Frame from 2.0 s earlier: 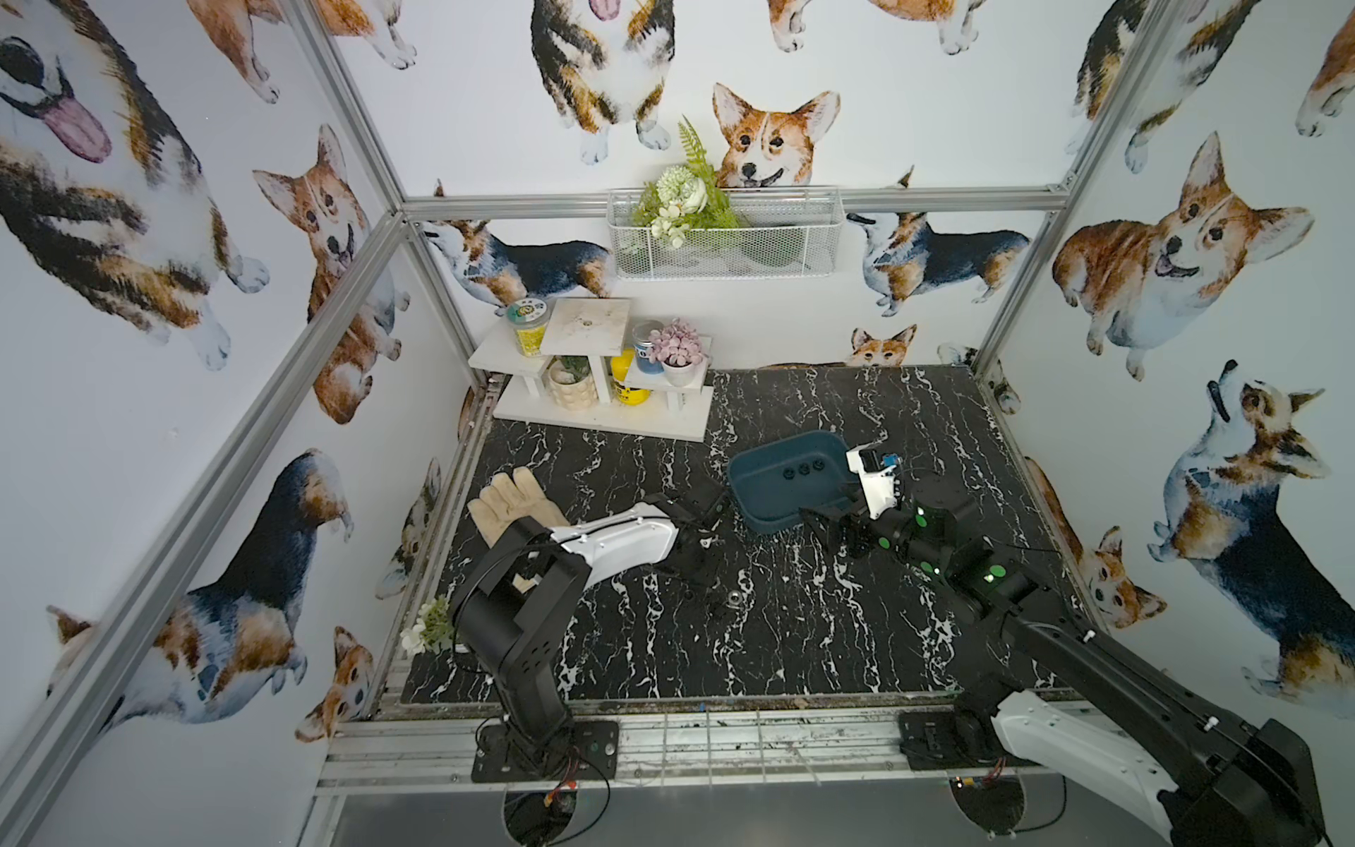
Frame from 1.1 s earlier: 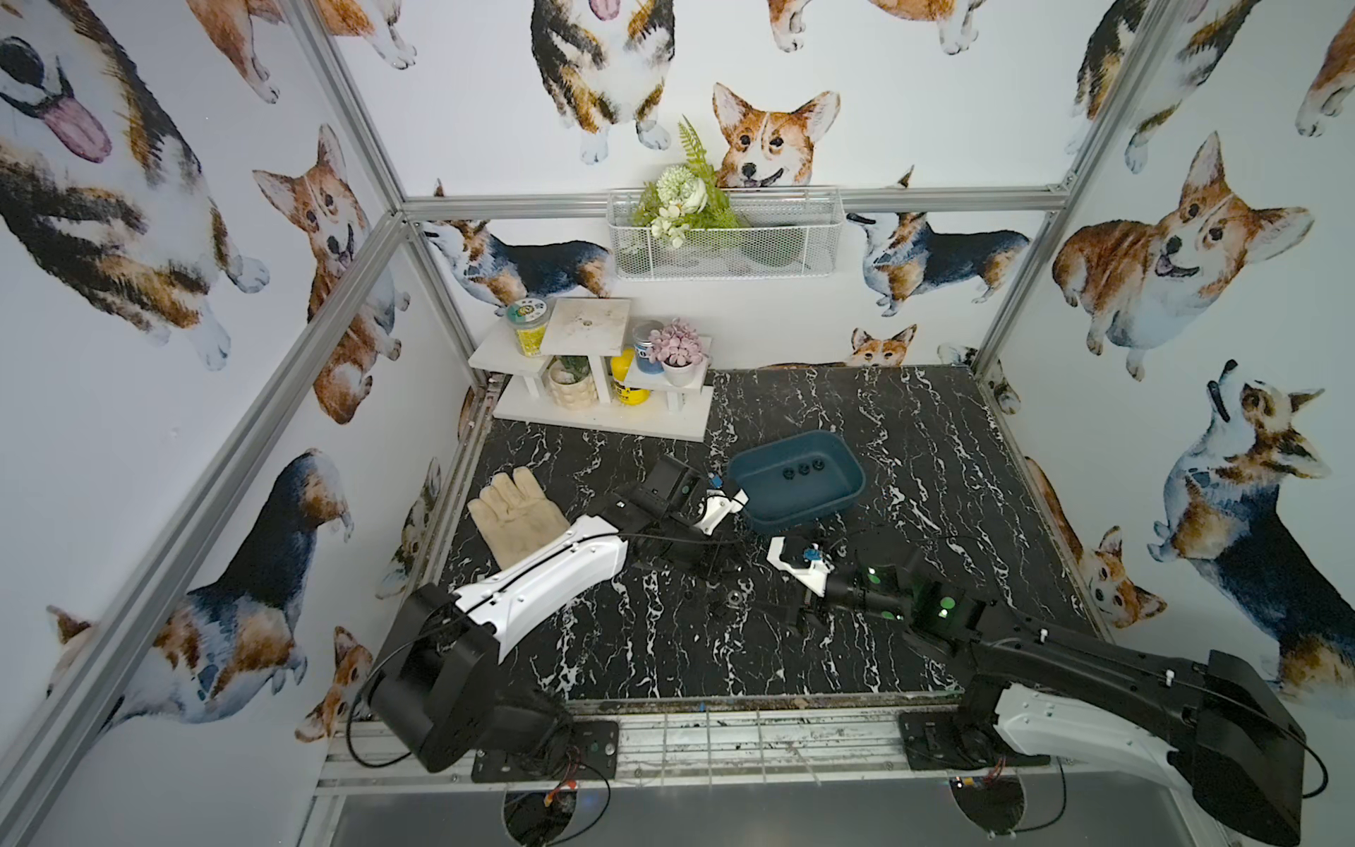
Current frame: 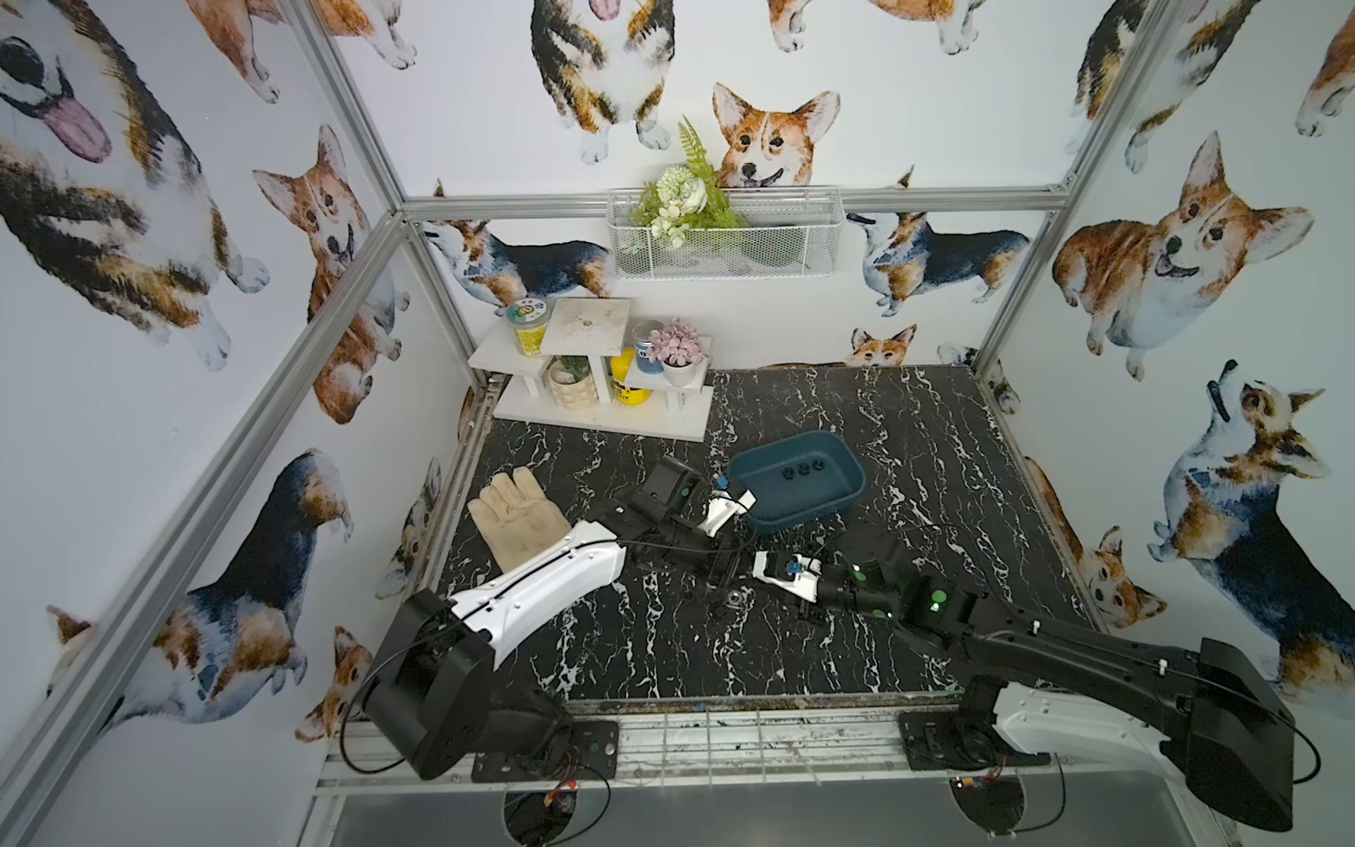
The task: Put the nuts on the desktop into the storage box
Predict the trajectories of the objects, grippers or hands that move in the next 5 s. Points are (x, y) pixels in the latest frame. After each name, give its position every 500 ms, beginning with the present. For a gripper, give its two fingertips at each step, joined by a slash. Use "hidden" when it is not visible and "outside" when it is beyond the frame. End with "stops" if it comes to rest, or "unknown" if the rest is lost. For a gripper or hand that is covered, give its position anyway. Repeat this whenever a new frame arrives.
small silver nut: (745, 576) (769, 538) hidden hidden hidden hidden (775, 476) stops
left gripper: (739, 580)/(747, 570) (719, 550)/(719, 536) (701, 543)/(699, 528) (698, 548)/(696, 533) (694, 554)/(692, 539) (705, 554)/(704, 540) (716, 548)/(726, 540) stops
right gripper: (747, 574)/(747, 580) (768, 519)/(770, 524) (767, 496)/(772, 500) (767, 489)/(775, 493) (768, 482)/(778, 485) (770, 471)/(776, 484) (795, 488)/(802, 504) (811, 503)/(817, 519) (815, 504)/(821, 521) (813, 507)/(820, 524) (799, 534)/(806, 550)

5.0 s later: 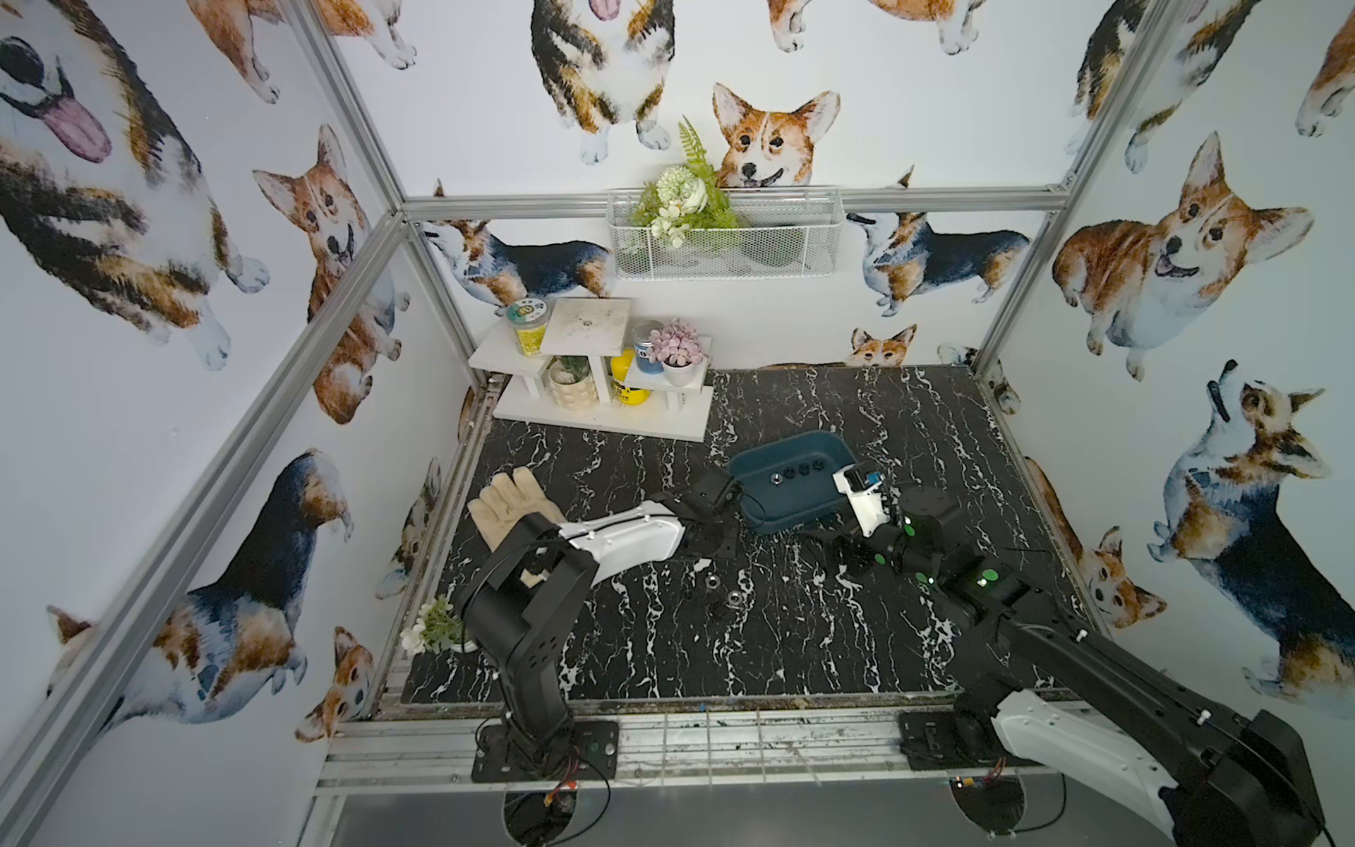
small silver nut: hidden (741, 546) (760, 551) (760, 548) (755, 545) (748, 519) (758, 495) hidden hidden (756, 476) (756, 476)
left gripper: (716, 553)/(722, 546) (740, 549)/(741, 543) (760, 555)/(760, 548) (760, 551)/(760, 544) (758, 552)/(758, 541) (741, 540)/(740, 525) (708, 542)/(706, 527) (685, 558)/(685, 543) (677, 563)/(680, 548) (693, 570)/(695, 556) (693, 601)/(702, 591)
right gripper: (800, 529)/(807, 546) (786, 563)/(791, 579) (775, 563)/(775, 580) (760, 544)/(758, 558) (755, 542)/(753, 550) (750, 517)/(748, 523) (758, 492)/(760, 497) (755, 484)/(762, 486) (752, 481)/(760, 483) (756, 475)/(764, 484) (762, 488)/(769, 504)

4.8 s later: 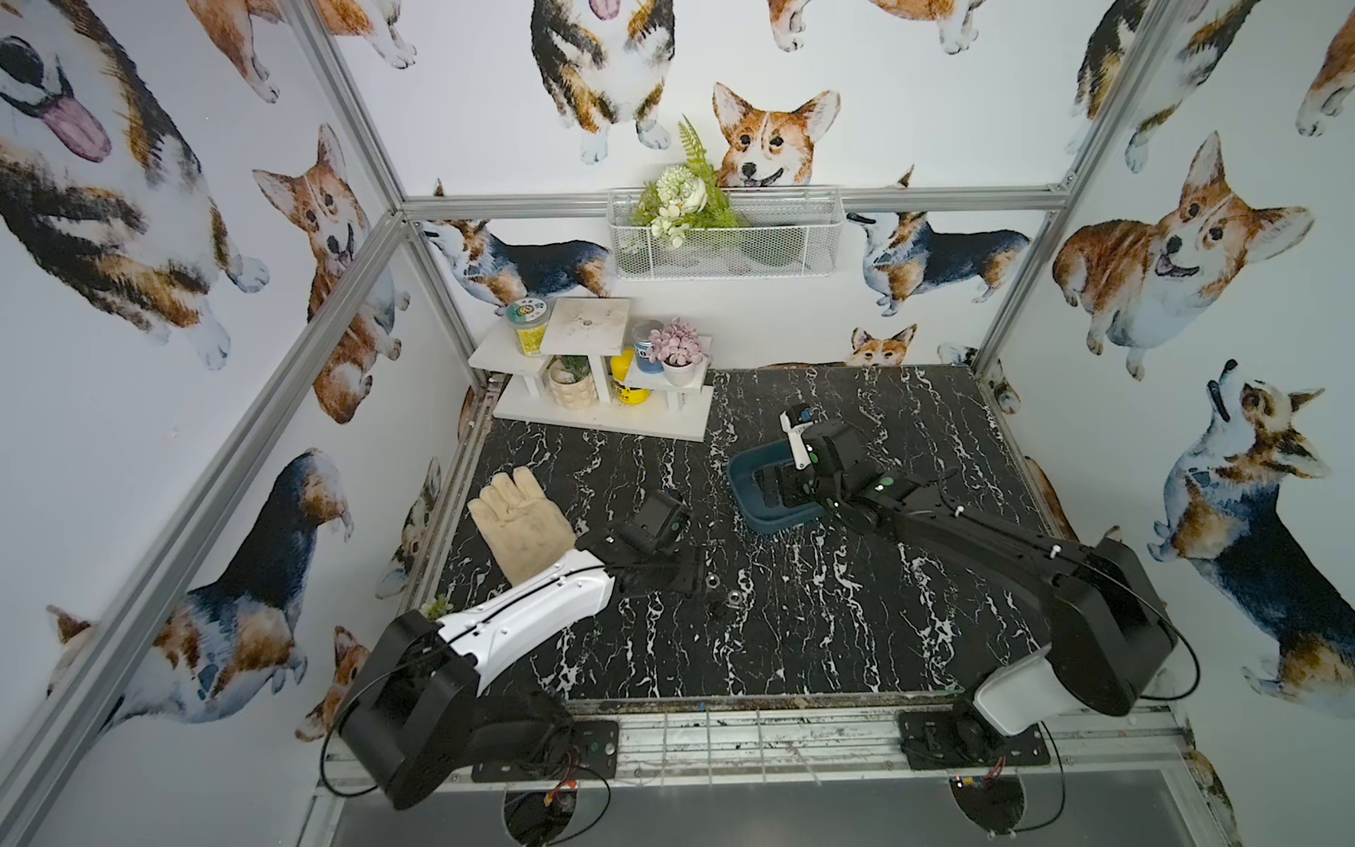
black hex nut: (688, 601) hidden hidden hidden (693, 552) (712, 535) (714, 537) (711, 532) (731, 496) hidden hidden
left gripper: (694, 591)/(701, 578) (691, 613)/(703, 606) (687, 609)/(697, 603) (684, 597)/(692, 593) (691, 554)/(692, 548) (710, 537)/(710, 531) (713, 540)/(713, 533) (715, 542)/(715, 531) (717, 541)/(717, 526) (699, 553)/(699, 539) (679, 568)/(679, 553)
right gripper: (756, 479)/(762, 493) (770, 498)/(776, 515) (771, 498)/(777, 514) (772, 498)/(778, 515) (774, 520)/(780, 537) (737, 565)/(735, 580) (717, 539)/(713, 552) (712, 529)/(709, 538) (731, 494)/(731, 501) (743, 493)/(746, 497) (751, 497)/(759, 499)

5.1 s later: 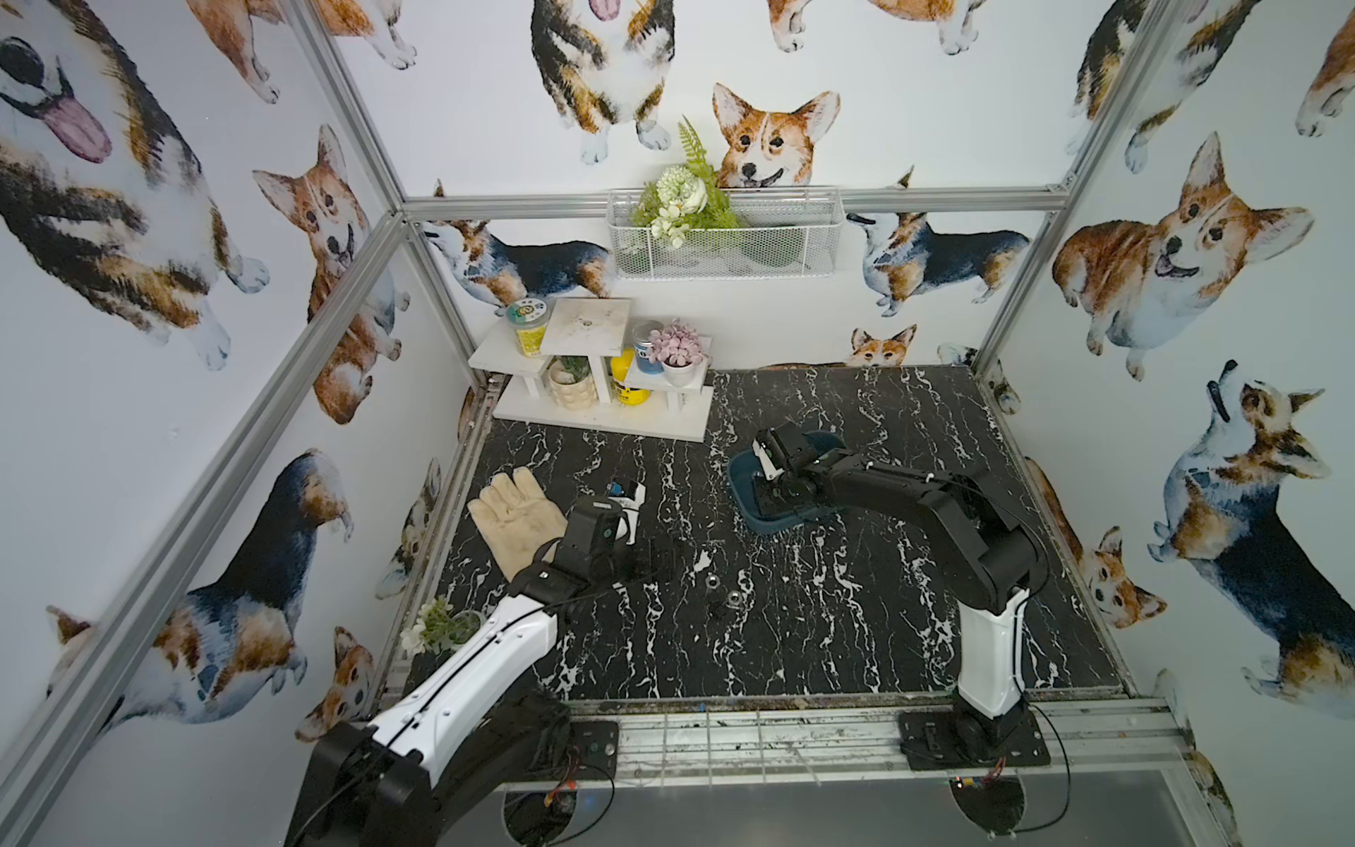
left gripper: (673, 572)/(673, 557) (667, 563)/(667, 548) (705, 616)/(716, 606) (711, 601)/(724, 595) (707, 593)/(720, 588) (705, 589)/(718, 584) (705, 588)/(718, 583) (705, 587)/(718, 581) (706, 585)/(716, 580) (707, 584)/(716, 580) (716, 567)/(721, 562)
right gripper: (754, 498)/(762, 500) (756, 489)/(764, 498) (773, 498)/(779, 515) (792, 500)/(800, 517) (792, 497)/(800, 514) (793, 494)/(802, 511) (790, 493)/(799, 510) (787, 495)/(795, 512) (784, 498)/(793, 515) (785, 496)/(793, 513) (780, 537)/(788, 553)

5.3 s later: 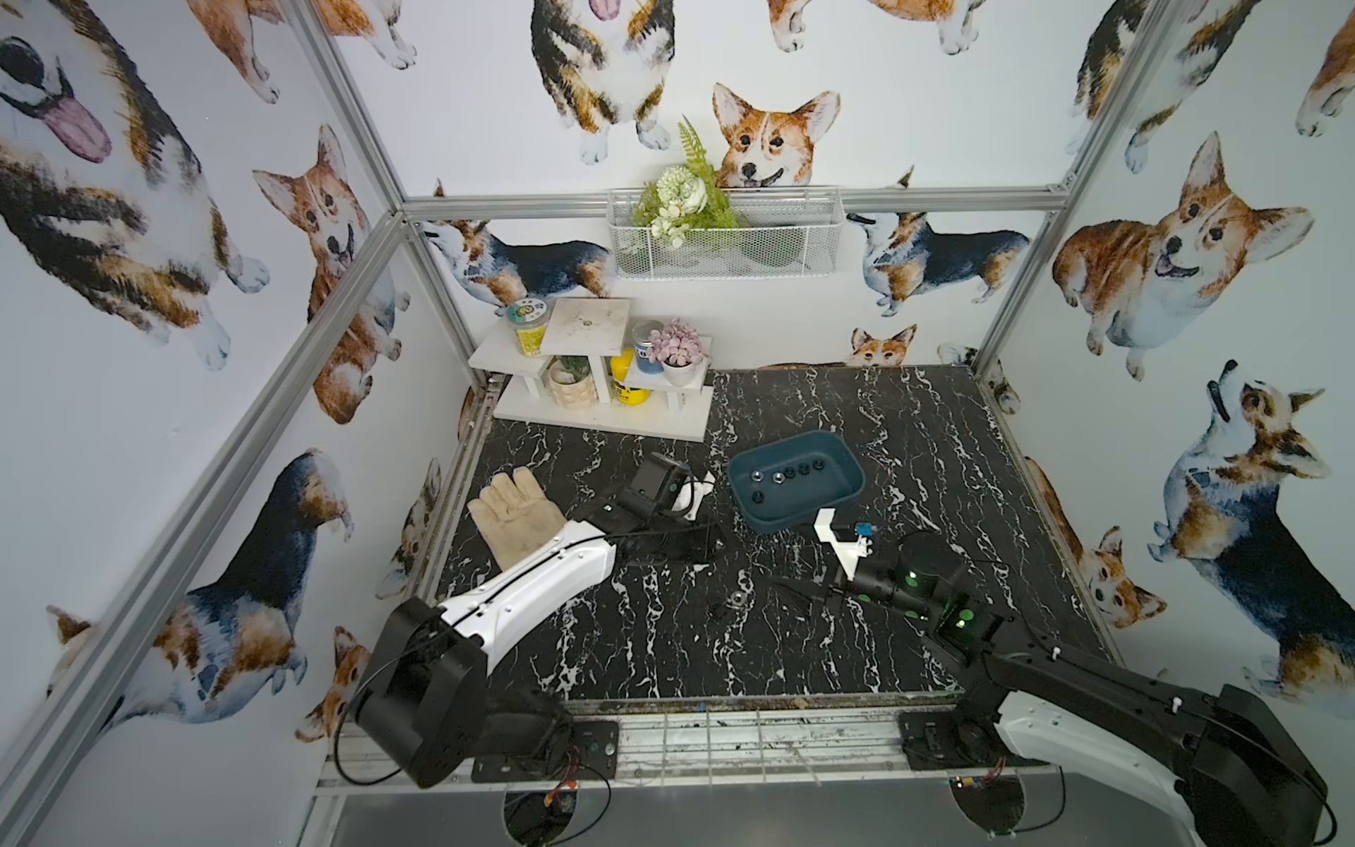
small silver nut: (724, 546) (746, 544) (749, 543) (759, 520) (788, 481) hidden hidden hidden (817, 483) stops
left gripper: (724, 551)/(726, 544) (746, 548)/(746, 541) (749, 546)/(749, 537) (747, 544)/(747, 530) (737, 539)/(738, 524) (728, 563)/(732, 550) (727, 581)/(732, 569) (727, 595)/(734, 583) (720, 612)/(732, 602) (716, 621)/(729, 613) (713, 620)/(725, 612)
right gripper: (775, 578)/(781, 593) (760, 556)/(760, 571) (750, 538)/(748, 550) (758, 517)/(757, 523) (788, 479)/(789, 486) (808, 479)/(814, 482) (813, 483)/(821, 484) (815, 482)/(825, 483) (826, 472)/(835, 480) (829, 476)/(835, 492) (829, 477)/(835, 494)

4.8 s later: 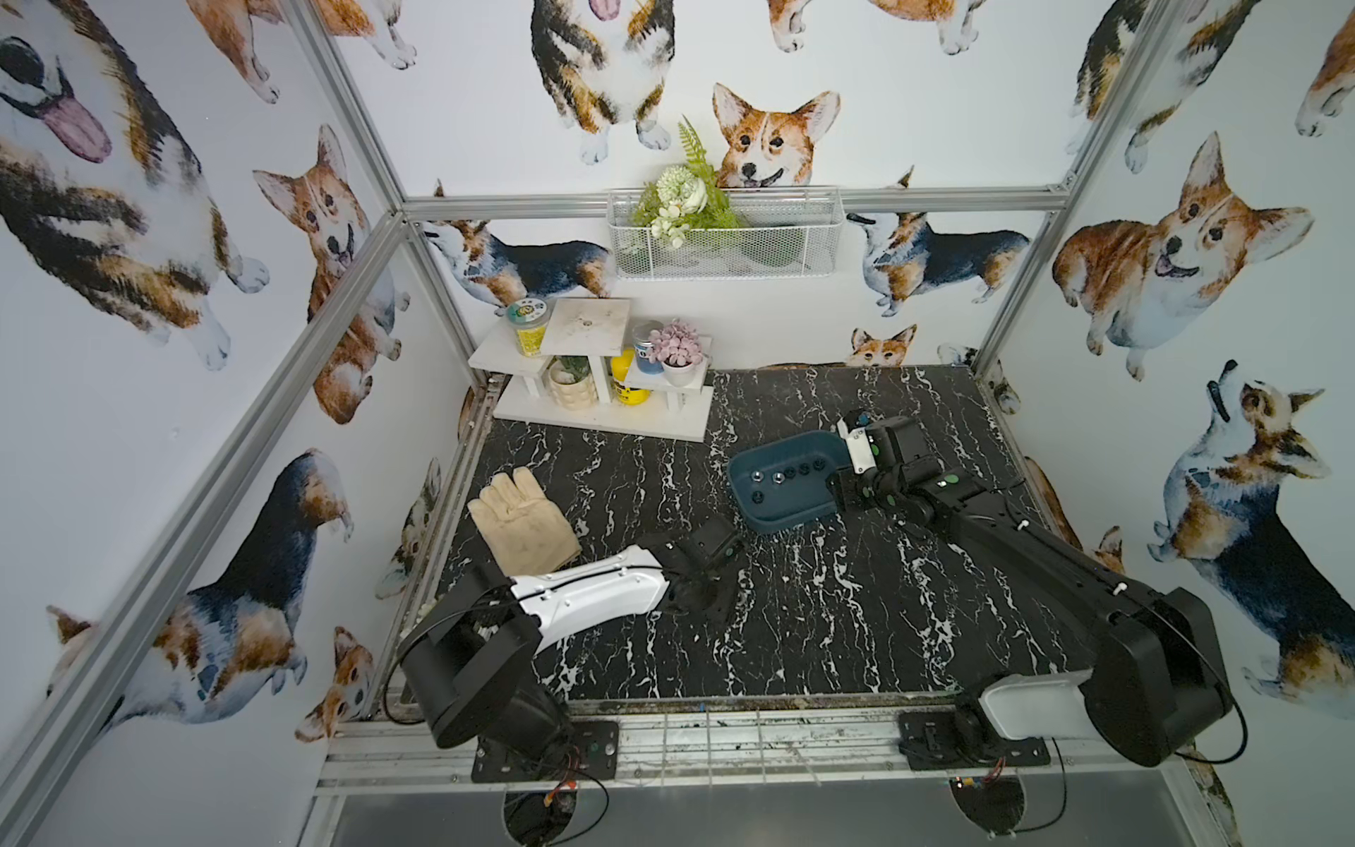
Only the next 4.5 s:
black hex nut: hidden hidden hidden (724, 555) (733, 555) (739, 555) (763, 528) (794, 485) (808, 480) (807, 487)
left gripper: (714, 623)/(726, 614) (711, 616)/(724, 610) (711, 612)/(720, 608) (722, 557)/(724, 551) (731, 557)/(733, 551) (737, 558)/(739, 549) (735, 559)/(737, 545) (738, 571)/(741, 557) (727, 608)/(735, 595) (708, 624)/(719, 613)
right gripper: (828, 479)/(834, 495) (830, 474)/(836, 491) (826, 479)/(832, 495) (788, 531)/(794, 546) (757, 542)/(760, 556) (739, 550)/(739, 558) (763, 525)/(763, 531) (794, 482)/(796, 489) (806, 478)/(811, 482) (805, 484)/(811, 487)

